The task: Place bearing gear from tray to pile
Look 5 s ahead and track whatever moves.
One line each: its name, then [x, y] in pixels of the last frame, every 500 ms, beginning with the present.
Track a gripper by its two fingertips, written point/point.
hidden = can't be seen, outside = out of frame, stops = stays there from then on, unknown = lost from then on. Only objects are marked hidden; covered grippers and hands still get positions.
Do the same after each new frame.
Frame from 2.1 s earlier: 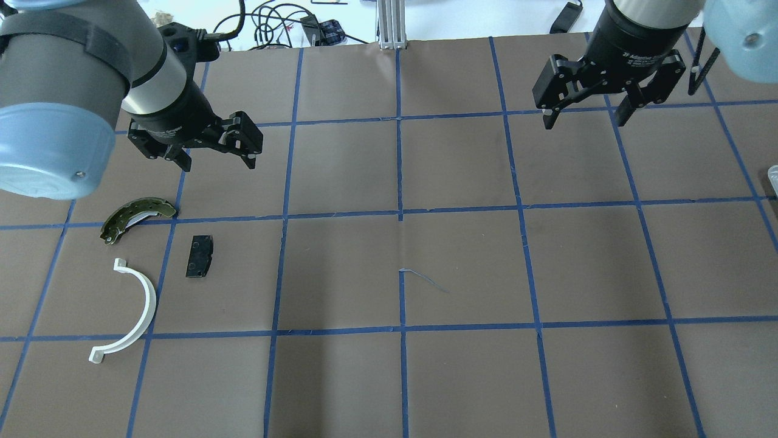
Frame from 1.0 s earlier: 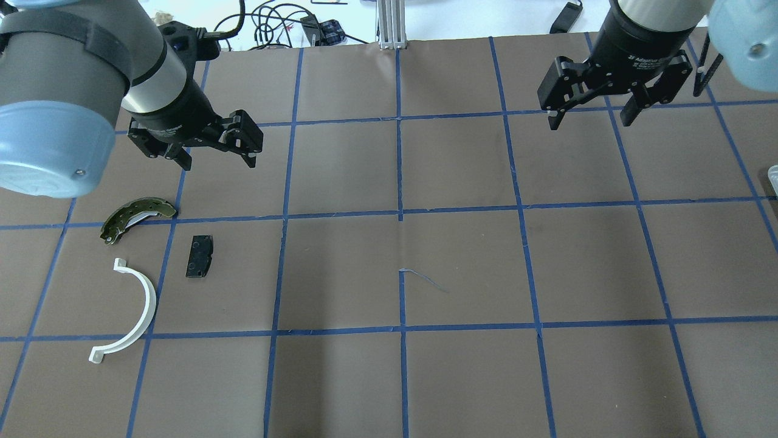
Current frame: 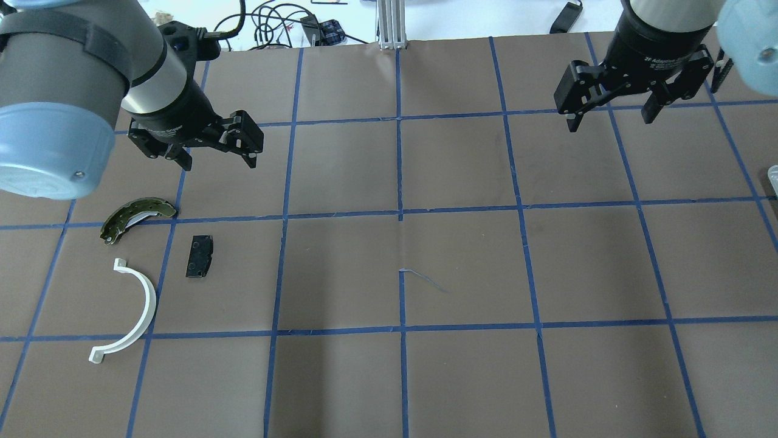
robot's right gripper: [574, 126]/[644, 119] [642, 131]/[707, 116] [771, 160]/outside outside outside outside outside outside outside outside outside

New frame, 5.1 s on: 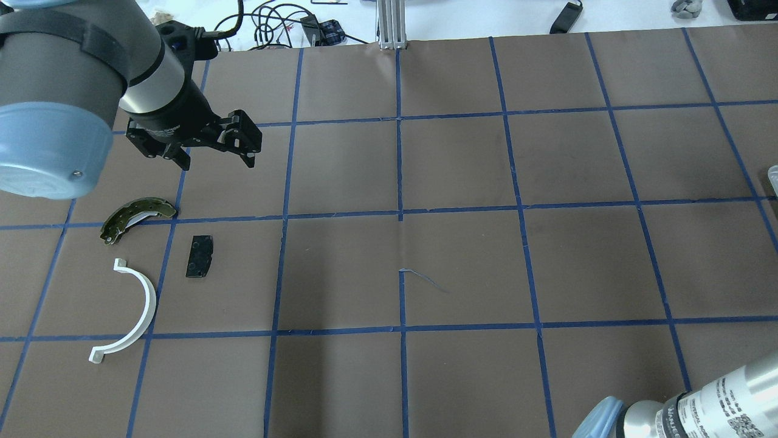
small black bearing gear: hidden [720, 146] [593, 143] [456, 170] [397, 206] [388, 217] [379, 225] [370, 234] [374, 253] stops
robot's left gripper: [191, 165]/[250, 162] [191, 165]/[250, 162] [191, 165]/[250, 162] [191, 165]/[250, 162] [191, 165]/[250, 162] [191, 164]/[250, 161] [191, 164]/[250, 162] [195, 169]/[253, 167] [197, 172]/[255, 169] [205, 173]/[262, 170] [267, 190]/[320, 188]
robot's right gripper: outside [726, 143]/[737, 139] [592, 142]/[604, 140] [443, 171]/[455, 172] [391, 208]/[403, 209] [385, 218]/[396, 220] [382, 220]/[394, 222] [367, 233]/[378, 235] [363, 236]/[387, 240] [397, 195]/[443, 201] [515, 169]/[566, 164]

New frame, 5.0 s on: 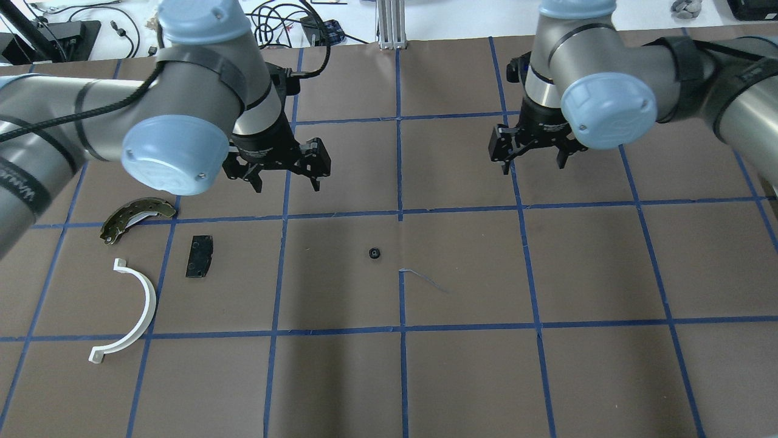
small black bearing gear: [374, 253] [374, 253] [374, 253] [374, 253] [374, 253] [374, 253] [376, 253] [378, 248] [352, 228] [304, 197] [260, 205]
robot's left gripper: [262, 187]/[314, 186] [336, 223]/[382, 220] [354, 243]/[397, 241] [357, 247]/[399, 245] [360, 247]/[397, 245] [371, 247]/[387, 246] [373, 247]/[385, 246] [375, 243]/[382, 243] [368, 221]/[375, 221] [305, 188]/[312, 189] [226, 180]/[232, 183]
robot's right gripper: [507, 170]/[557, 165] [642, 166]/[692, 155] outside outside outside outside outside outside outside outside outside

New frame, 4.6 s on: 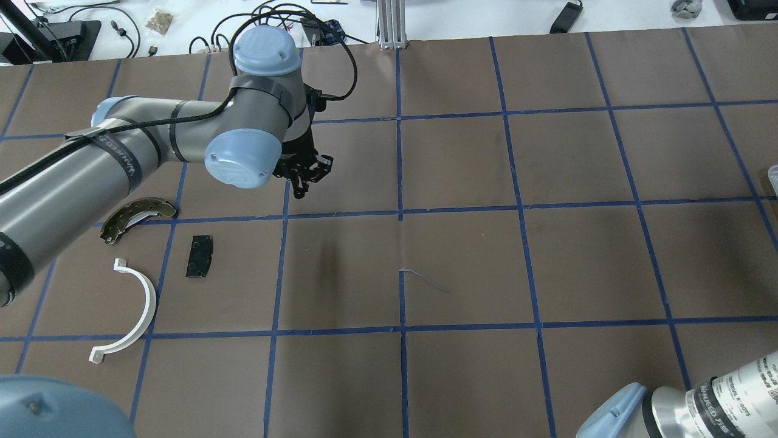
small black bearing gear: [299, 193] [255, 206] [212, 218] [168, 231] stops
small black bearing gear: hidden hidden hidden hidden hidden hidden [687, 142] [572, 164] [512, 189] [452, 213] [439, 230]
robot's left gripper: [296, 186]/[303, 187] [219, 181]/[225, 184] [172, 209]/[177, 212] [171, 224]/[176, 227] [172, 225]/[178, 228] [158, 209]/[188, 224] [162, 166]/[203, 175] [177, 133]/[232, 134] [193, 161]/[254, 158] [201, 175]/[260, 172] [194, 159]/[256, 157]
robot's right gripper: outside outside outside outside outside outside [688, 139]/[697, 134] [568, 167]/[579, 164] [483, 194]/[495, 194] [444, 215]/[456, 215] [436, 233]/[448, 234]

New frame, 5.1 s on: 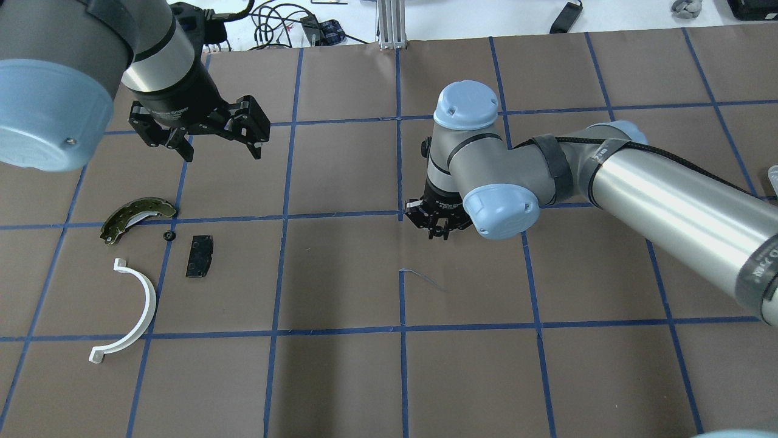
small black bearing gear: [438, 234] [406, 248] [385, 258] [385, 258] [385, 258] [385, 258] [385, 258] [385, 258] [380, 253] [374, 248] [368, 242]
robot's left gripper: [195, 157]/[256, 154] [199, 157]/[260, 153] [201, 159]/[262, 155] [205, 161]/[264, 158] [267, 204]/[321, 203] [323, 238]/[371, 235] [347, 253]/[392, 252] [357, 256]/[401, 256] [365, 255]/[403, 255] [379, 256]/[390, 256] [369, 241]/[381, 242]
robot's right gripper: [432, 235]/[444, 236] [395, 250]/[407, 251] [392, 234]/[423, 233] [486, 190]/[534, 181] [552, 173]/[613, 159] [561, 156]/[631, 151] [567, 153]/[637, 146] [549, 143]/[616, 141] [552, 136]/[620, 134] [549, 122]/[616, 122] [549, 121]/[617, 120]

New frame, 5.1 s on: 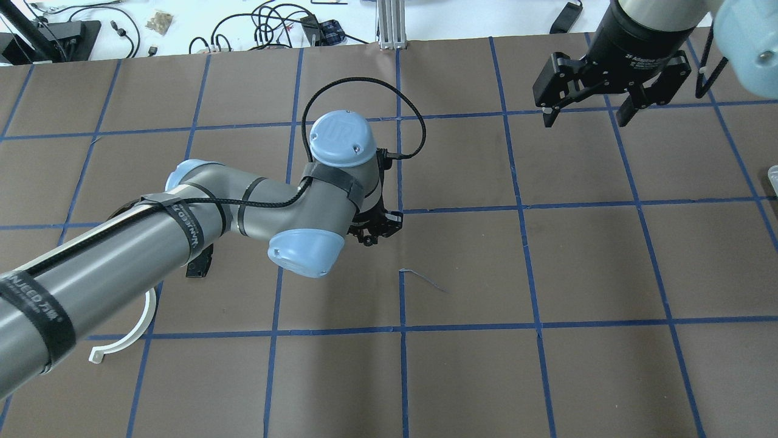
small black bearing gear: [367, 241] [298, 241] [228, 242] [186, 244] [170, 249] [170, 257] stops
robot's left gripper: [362, 238]/[373, 238] [304, 227]/[315, 229] [229, 238]/[241, 240] [176, 237]/[185, 241] [166, 244]/[174, 248] [168, 255]/[176, 259] [167, 256]/[177, 260] [146, 238]/[179, 251] [118, 177]/[158, 188] [145, 136]/[200, 139] [192, 154]/[257, 152]

